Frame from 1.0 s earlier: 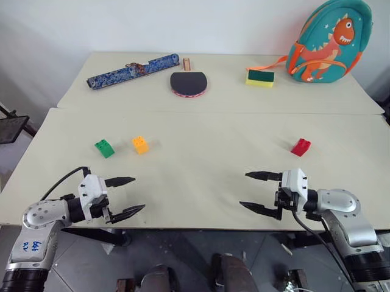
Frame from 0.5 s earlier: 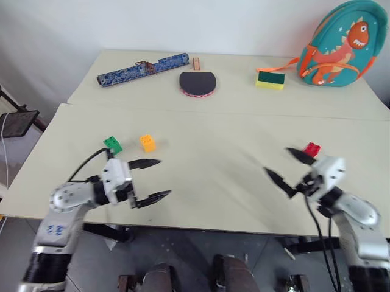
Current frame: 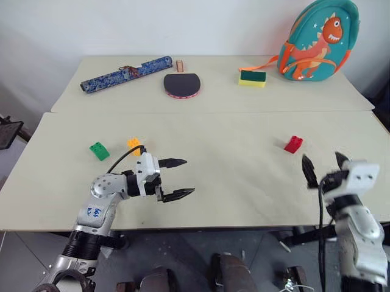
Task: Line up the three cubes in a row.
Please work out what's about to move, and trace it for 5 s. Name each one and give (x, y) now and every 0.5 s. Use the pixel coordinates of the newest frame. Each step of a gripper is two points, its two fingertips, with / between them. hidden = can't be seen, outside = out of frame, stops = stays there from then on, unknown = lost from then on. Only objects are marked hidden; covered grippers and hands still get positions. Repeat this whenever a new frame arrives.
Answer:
red toy block: (294, 144) (301, 146) (256, 147) (228, 168) (222, 173) (227, 175) (223, 175) (227, 175) (230, 175) (229, 175) (226, 174)
green toy block: (99, 151) (104, 149) (101, 151) (102, 150) (99, 151) (106, 148) (99, 151) (123, 160) (149, 172) (180, 172) (186, 172)
yellow toy block: (135, 147) (139, 145) (137, 146) (137, 146) (135, 147) (142, 145) (136, 146) (142, 145) (146, 144) (143, 144) (140, 144)
left gripper: (187, 162)/(195, 189) (193, 169)/(199, 196) (183, 167)/(191, 194) (169, 168)/(179, 193) (127, 161)/(146, 179) (41, 190)/(71, 185) (86, 144)/(109, 150) (118, 155)/(134, 165) (148, 165)/(156, 181) (167, 159)/(173, 178) (158, 152)/(162, 178)
right gripper: (336, 151)/(303, 154) (311, 139)/(293, 139) (259, 143)/(248, 149) (226, 161)/(221, 175) (229, 145)/(225, 172) (234, 155)/(230, 186) (230, 152)/(228, 184) (236, 154)/(232, 185) (244, 156)/(238, 187) (248, 161)/(243, 191) (245, 161)/(241, 193)

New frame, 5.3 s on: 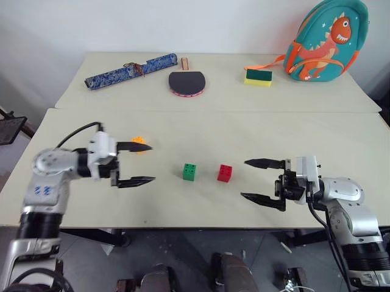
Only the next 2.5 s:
yellow toy block: (139, 145) (141, 144) (141, 144) (141, 147) (150, 161) (153, 169)
left gripper: (152, 148)/(156, 178) (94, 156)/(115, 170) (115, 143)/(133, 157) (137, 140)/(148, 151) (150, 156)/(156, 168) (153, 158)/(156, 176)
right gripper: (244, 162)/(240, 193) (231, 156)/(228, 189) (230, 155)/(227, 187) (232, 155)/(228, 187) (236, 156)/(230, 189) (242, 159)/(238, 192)

